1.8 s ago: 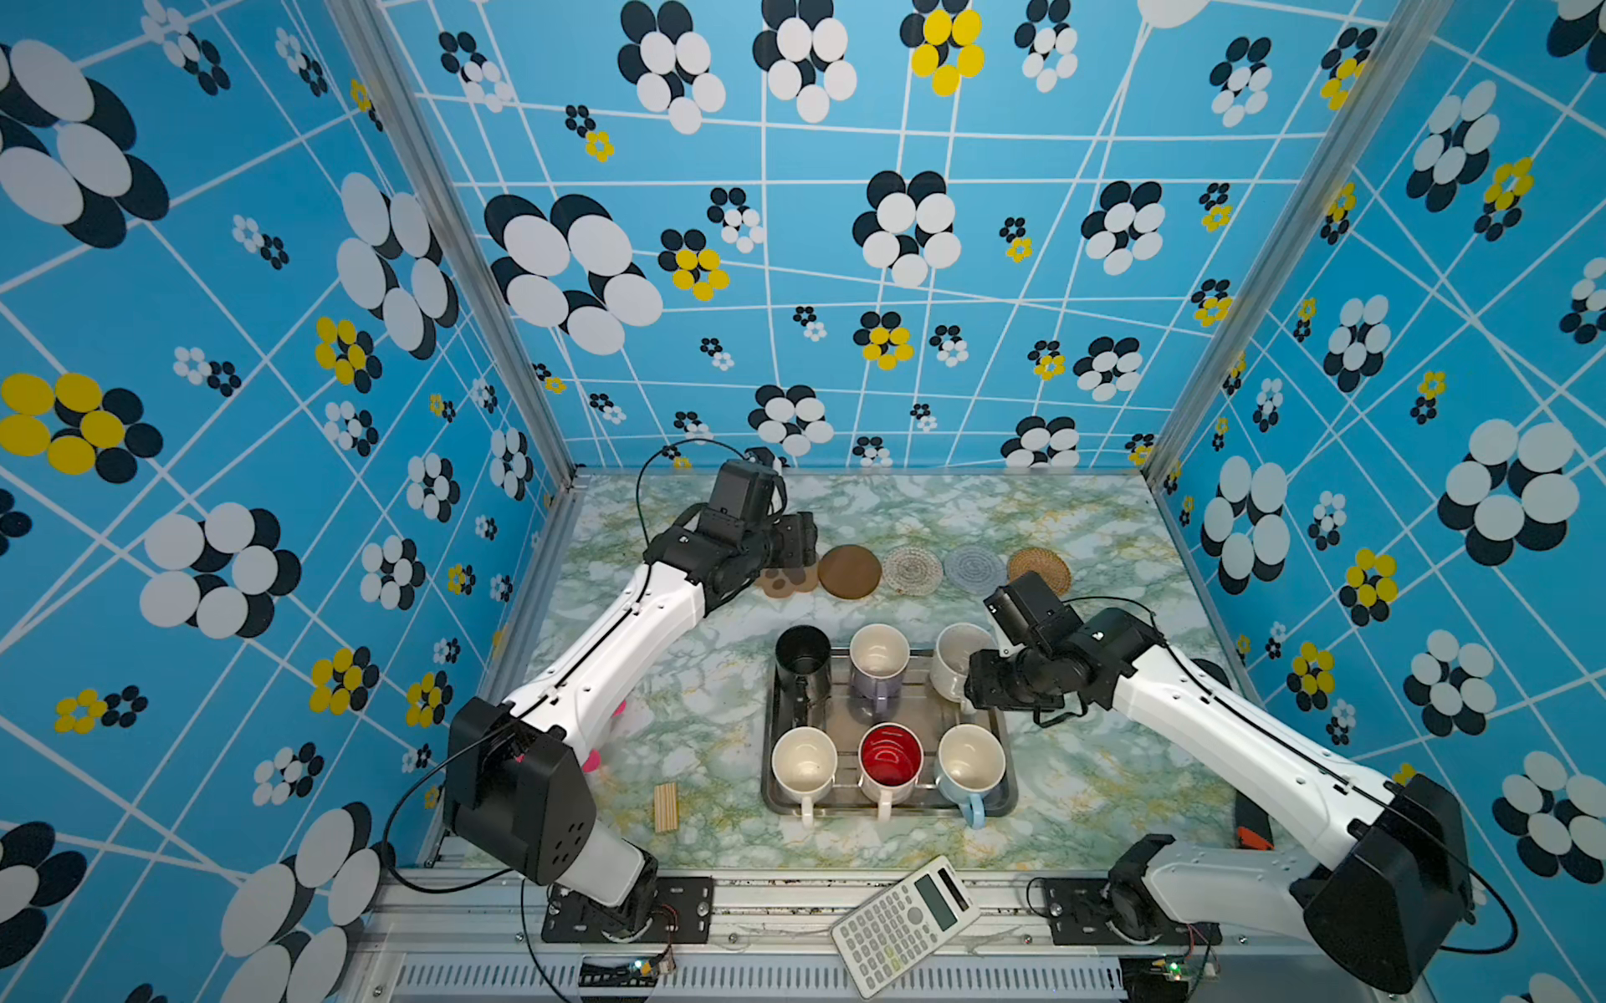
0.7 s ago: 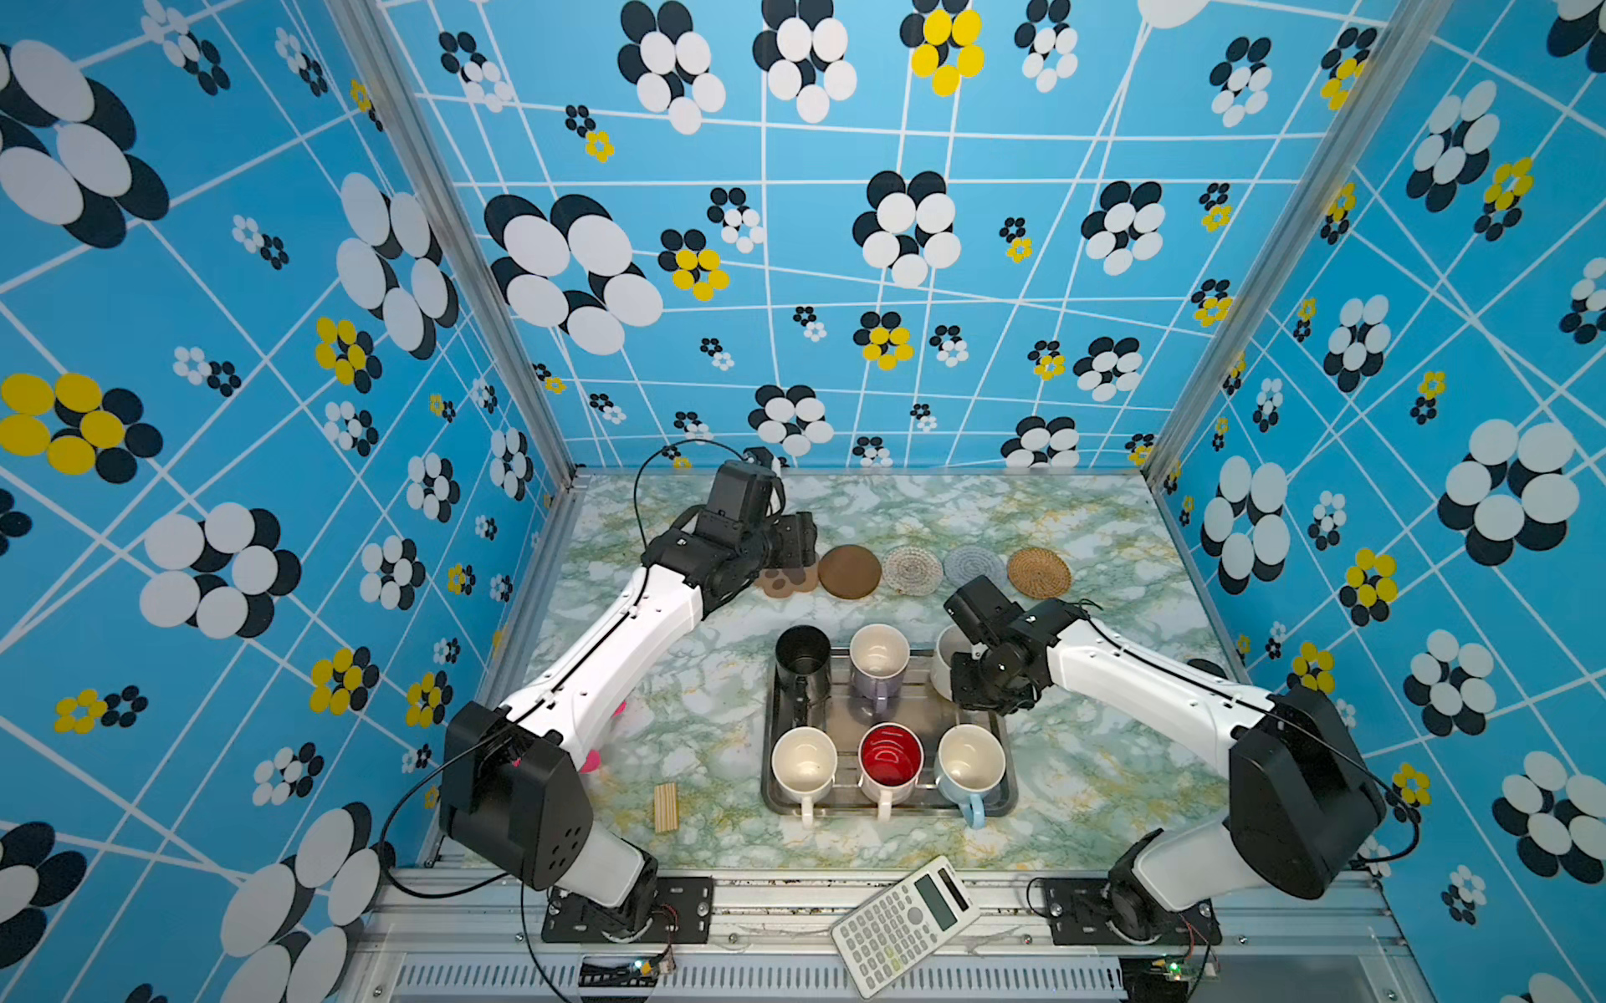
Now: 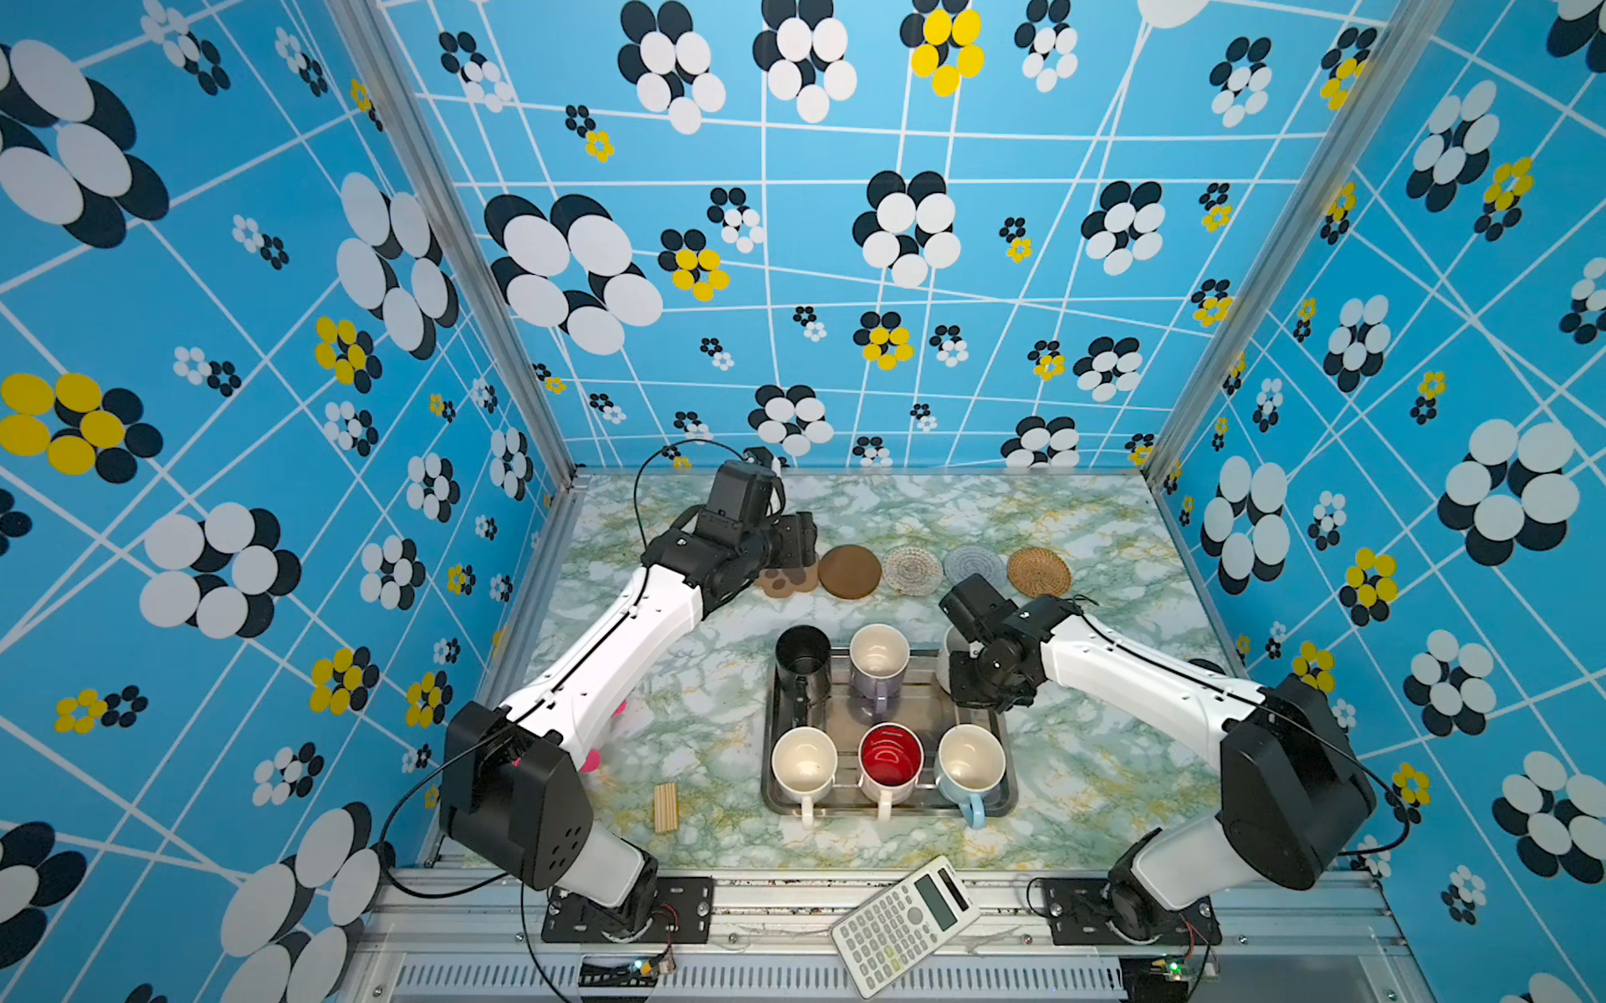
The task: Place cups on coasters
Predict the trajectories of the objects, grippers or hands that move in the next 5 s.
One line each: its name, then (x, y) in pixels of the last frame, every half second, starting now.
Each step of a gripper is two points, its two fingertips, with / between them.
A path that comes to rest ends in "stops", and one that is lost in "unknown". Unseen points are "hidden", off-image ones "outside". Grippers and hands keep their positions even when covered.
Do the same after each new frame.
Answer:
white speckled mug: (966, 657) (971, 624) (979, 564) (1019, 532) (1044, 522) (1051, 524) (1050, 541) (1049, 549) stops
right gripper: (961, 692)/(971, 692) (964, 662)/(974, 662) (971, 604)/(981, 604) (1011, 564)/(1021, 564) (1036, 552)/(1046, 552) (1044, 552)/(1054, 552) (1042, 567)/(1052, 567) stops

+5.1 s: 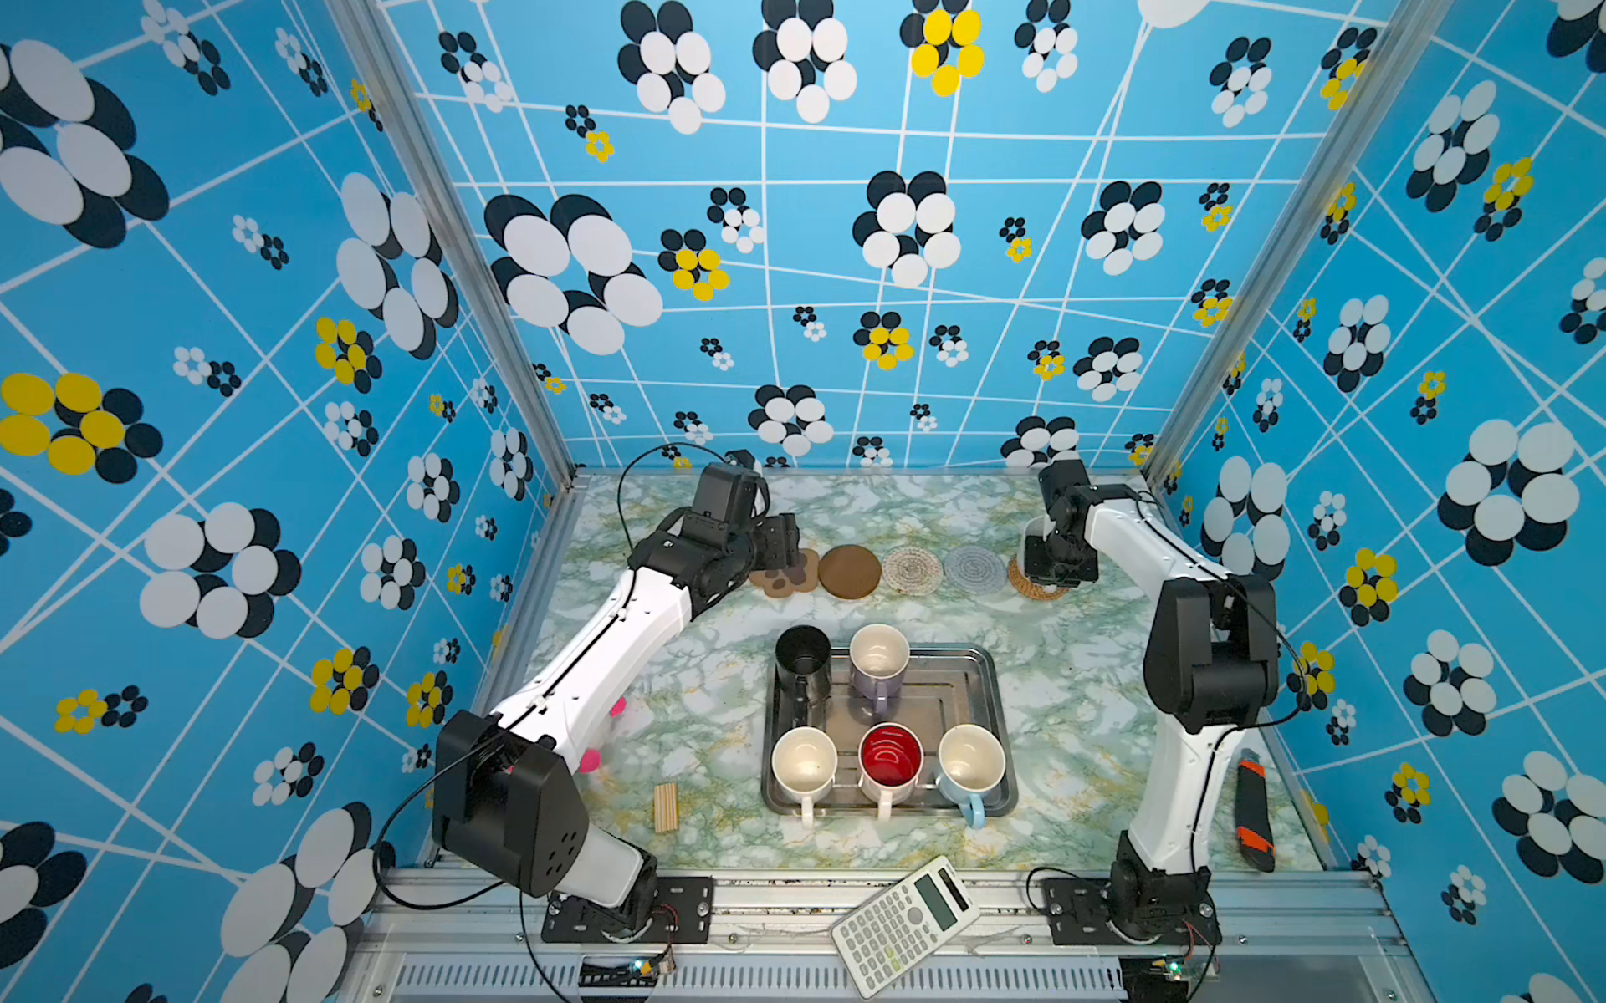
left gripper: (775, 559)/(795, 559) (775, 559)/(795, 559) (775, 564)/(795, 564) (782, 615)/(804, 615) (793, 695)/(818, 695) (792, 697)/(818, 697) (791, 699)/(818, 699) (794, 702)/(812, 702) (798, 702)/(808, 702) (798, 697)/(808, 697) (797, 682)/(807, 682)

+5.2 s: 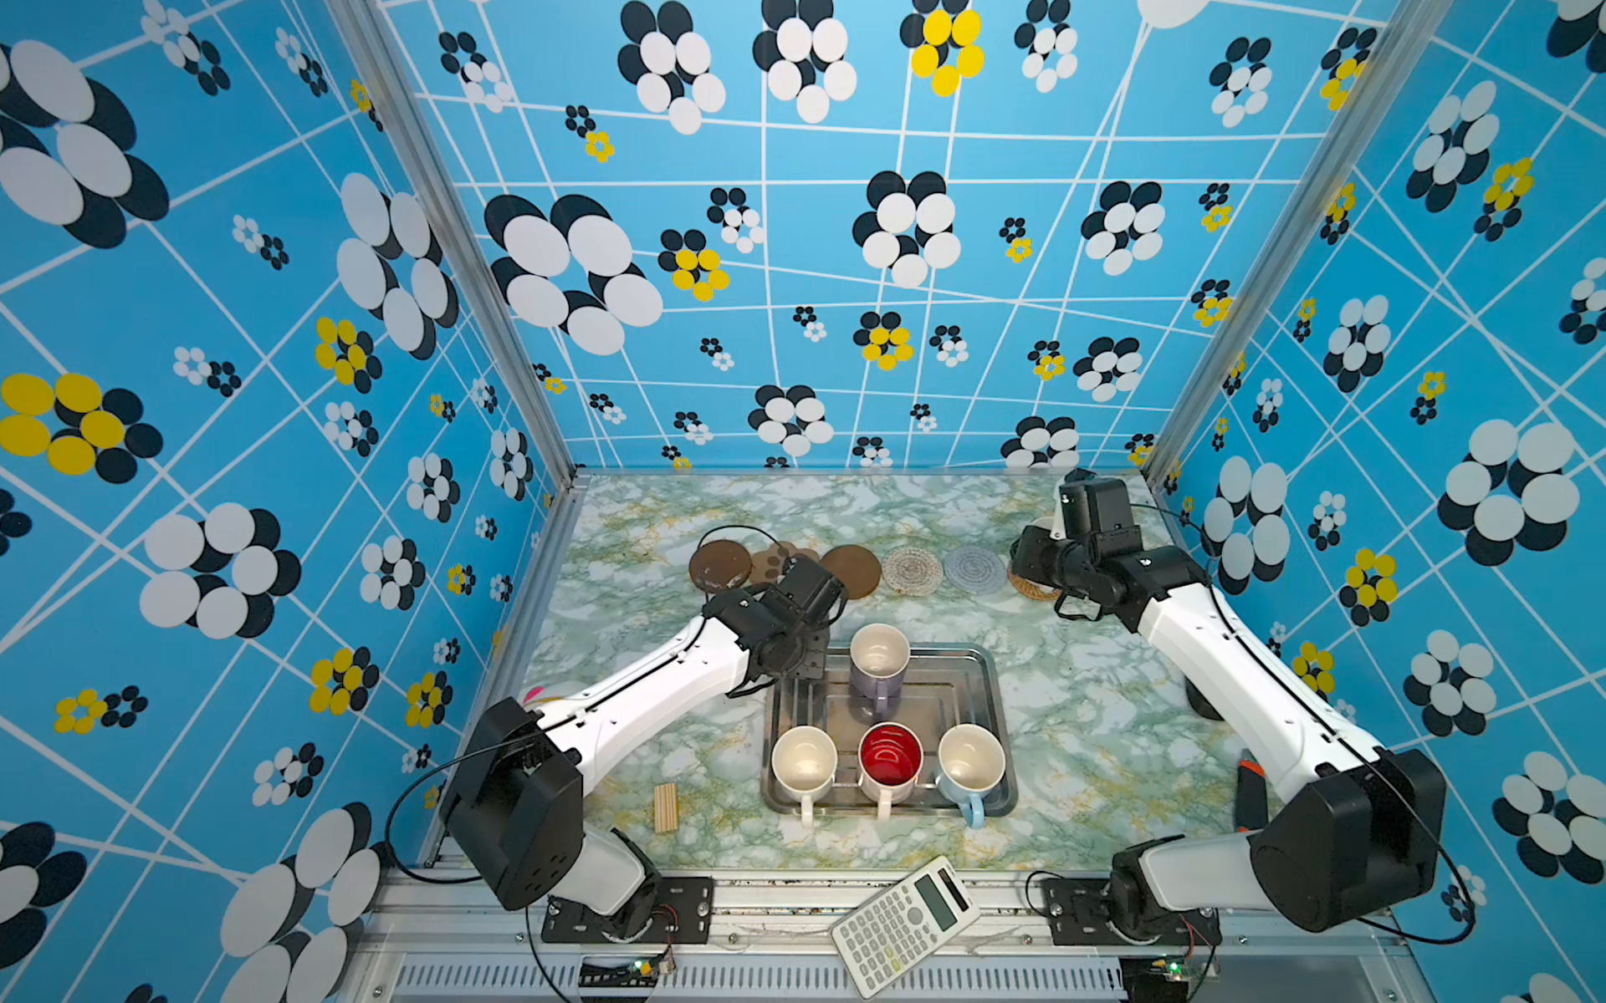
black mug: (800, 634) (780, 584) (753, 555) (736, 541) (725, 541) stops
left gripper: (795, 670)/(806, 670) (775, 619)/(785, 619) (748, 588)/(758, 588) (729, 572)/(739, 572) (717, 569)/(727, 569) (712, 571)/(722, 571) stops

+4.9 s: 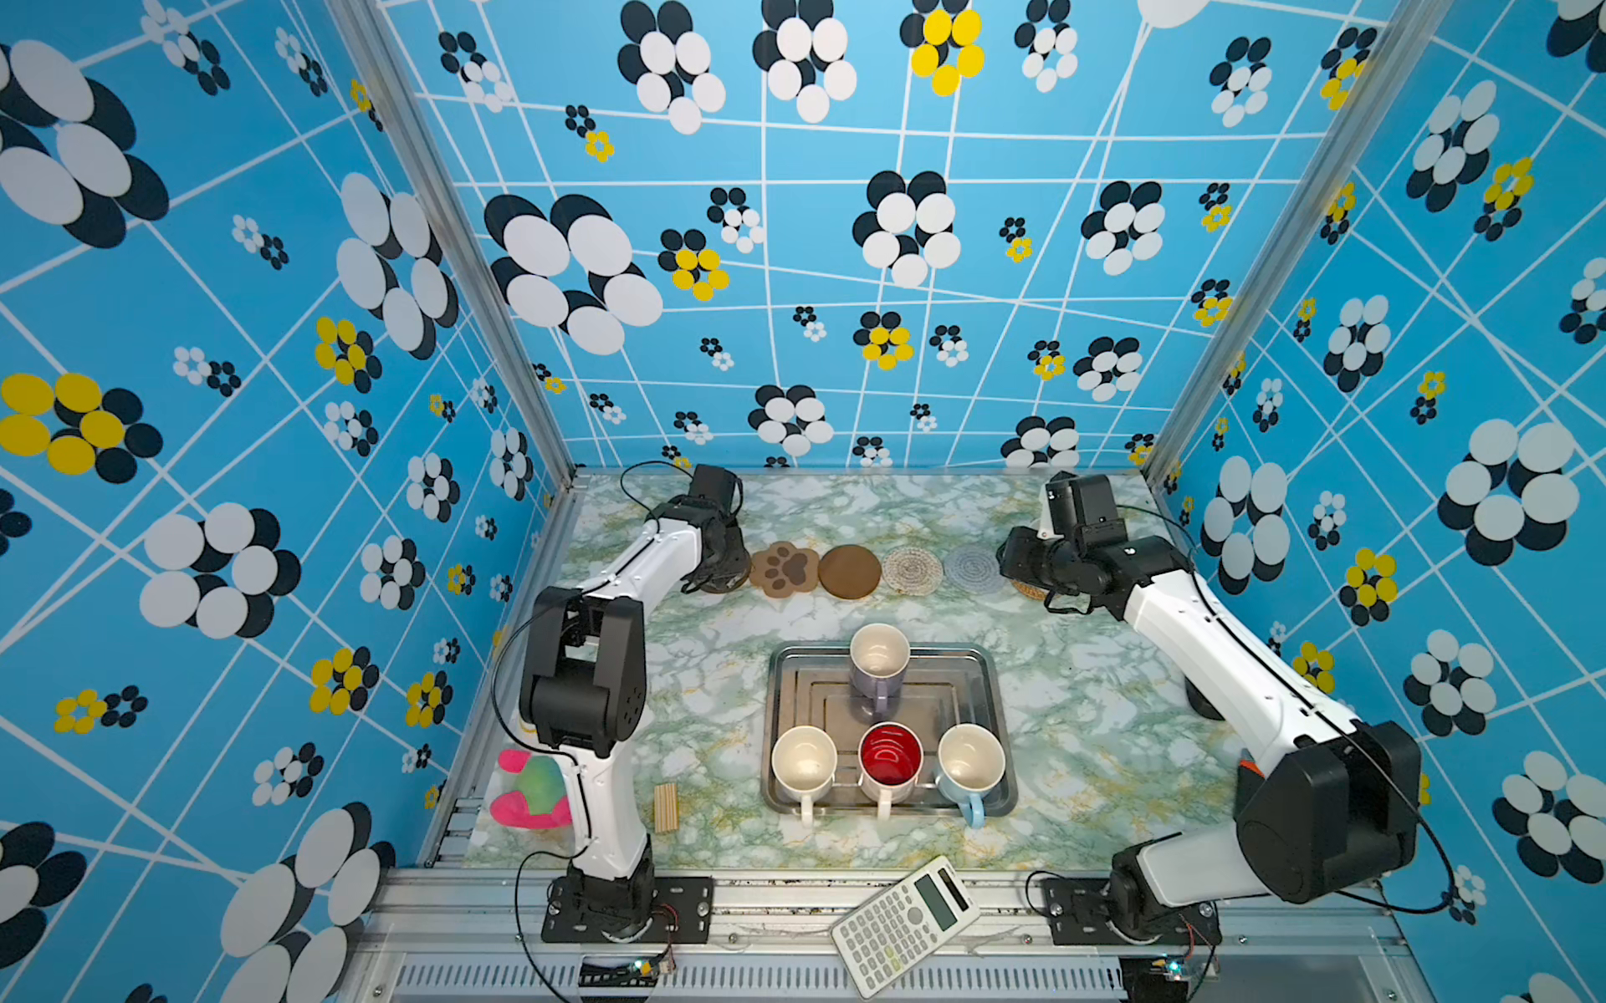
left gripper: (703, 572)/(728, 572) (708, 564)/(735, 564) (736, 565)/(763, 565) (764, 566)/(790, 566) (785, 568)/(810, 568) stops
right gripper: (1001, 572)/(1026, 579) (989, 582)/(1014, 589) (986, 666)/(1011, 676) (983, 751)/(1008, 762) (977, 809)/(1003, 821) (967, 812)/(995, 821) (964, 811)/(991, 817) (961, 810)/(989, 815) stops

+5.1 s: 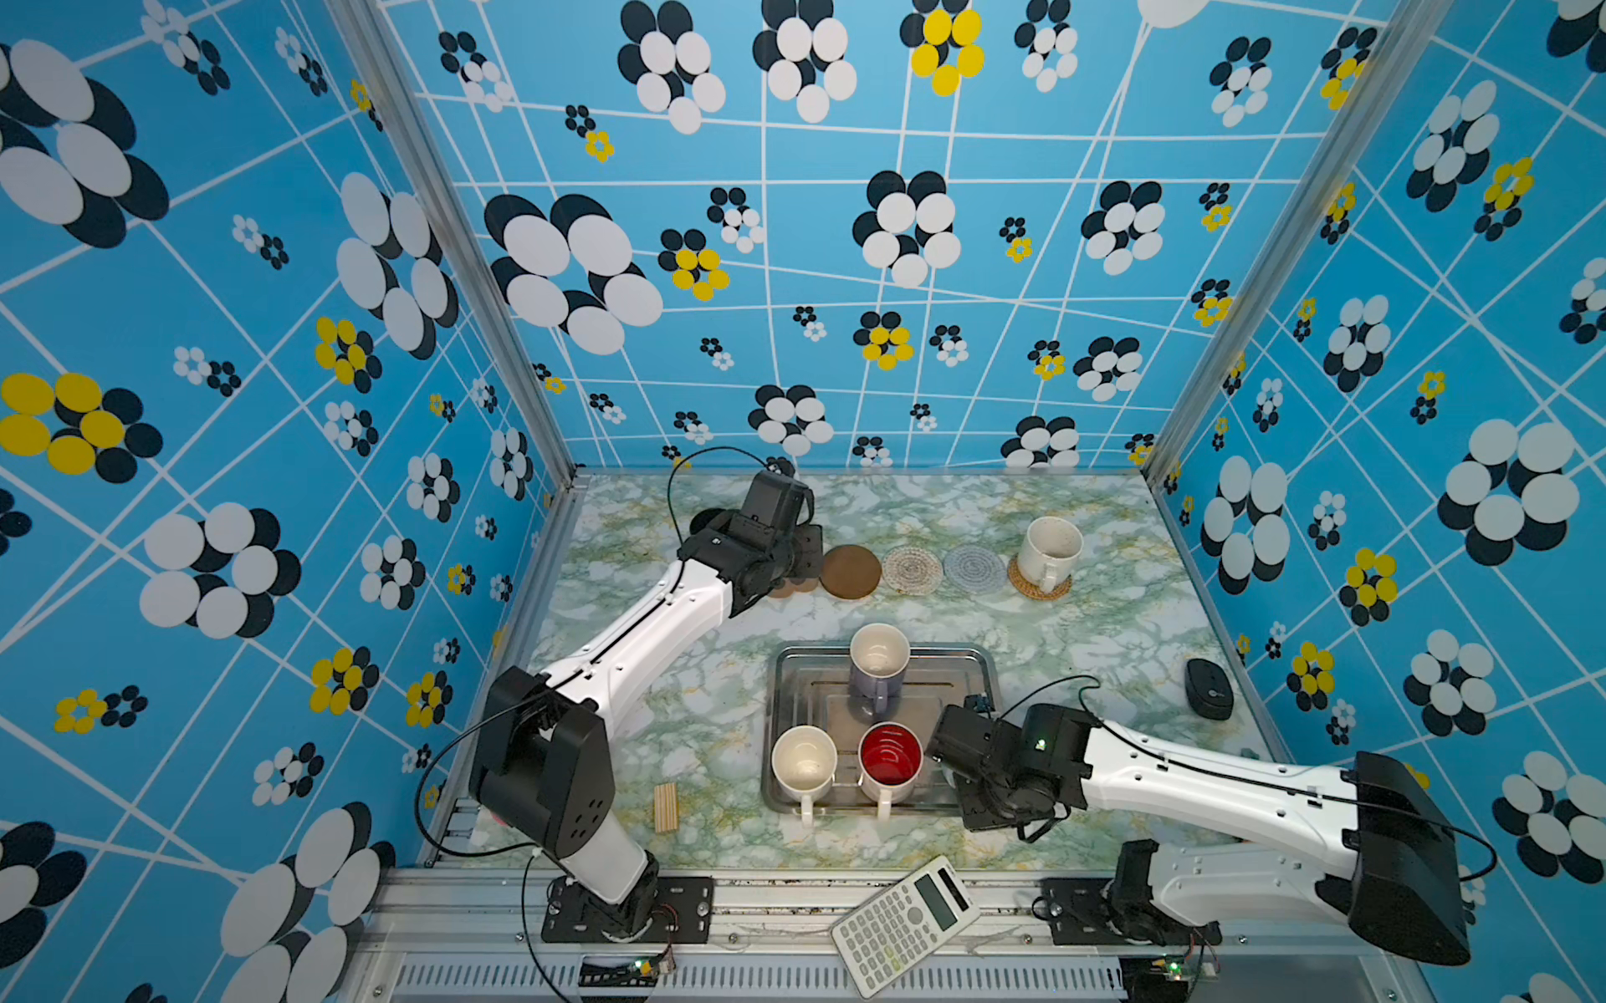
light blue mug: (976, 760) hidden hidden (969, 599) (971, 547) (979, 519) (979, 517) (983, 523) (984, 534) stops
left gripper: (793, 569)/(818, 569) (793, 567)/(818, 567) (795, 564)/(821, 564) (793, 559)/(818, 559) (795, 554)/(821, 554) (803, 544)/(828, 544) stops
right gripper: (974, 805)/(984, 805) (976, 785)/(986, 785) (971, 735)/(981, 735) (964, 649)/(974, 649) (966, 589)/(976, 589) (974, 552)/(984, 552) (974, 549)/(984, 549) (978, 553)/(988, 553) (979, 564)/(989, 564) stops

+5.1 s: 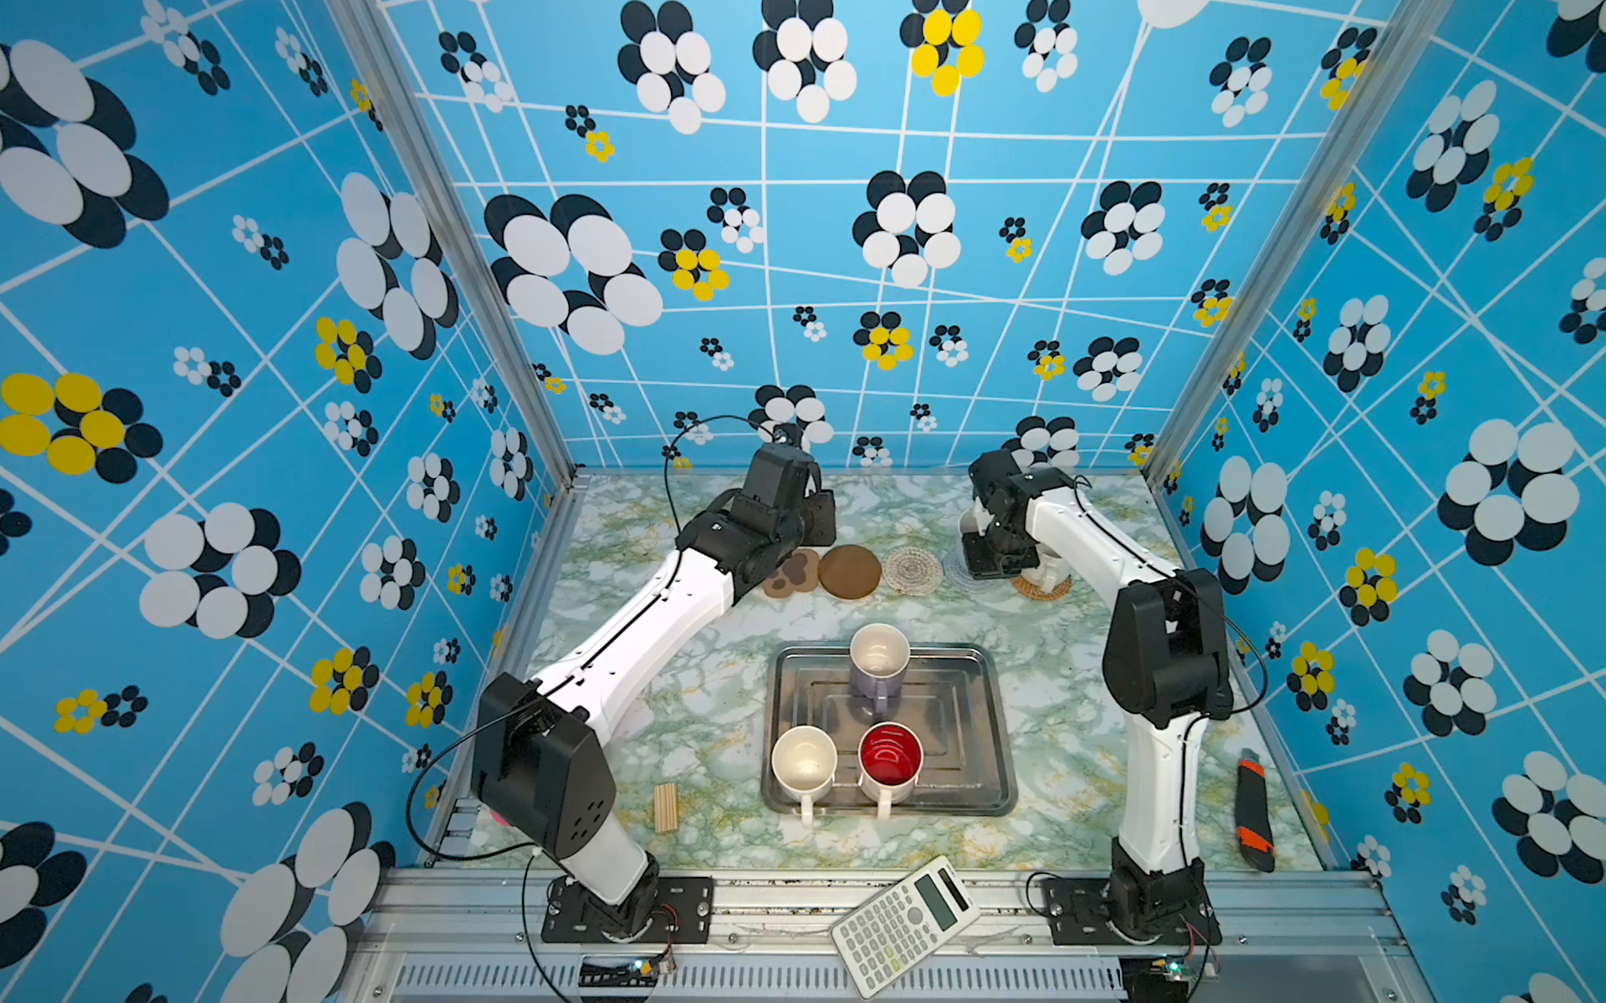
left gripper: (806, 539)/(831, 539) (808, 539)/(833, 539) (808, 541)/(833, 541) (808, 542)/(833, 542) (808, 542)/(833, 542) (809, 542)/(834, 542) (813, 544)/(838, 544) (832, 584)/(857, 586) (800, 718)/(830, 725) (795, 768)/(826, 773) (791, 812)/(823, 815)
right gripper: (979, 572)/(989, 572) (979, 572)/(989, 572) (979, 572)/(989, 572) (977, 574)/(991, 574) (971, 574)/(996, 574) (975, 574)/(1000, 575) (986, 572)/(1011, 577) (998, 579)/(1023, 584) (971, 586)/(996, 594) (957, 594)/(982, 601) (944, 601)/(969, 609)

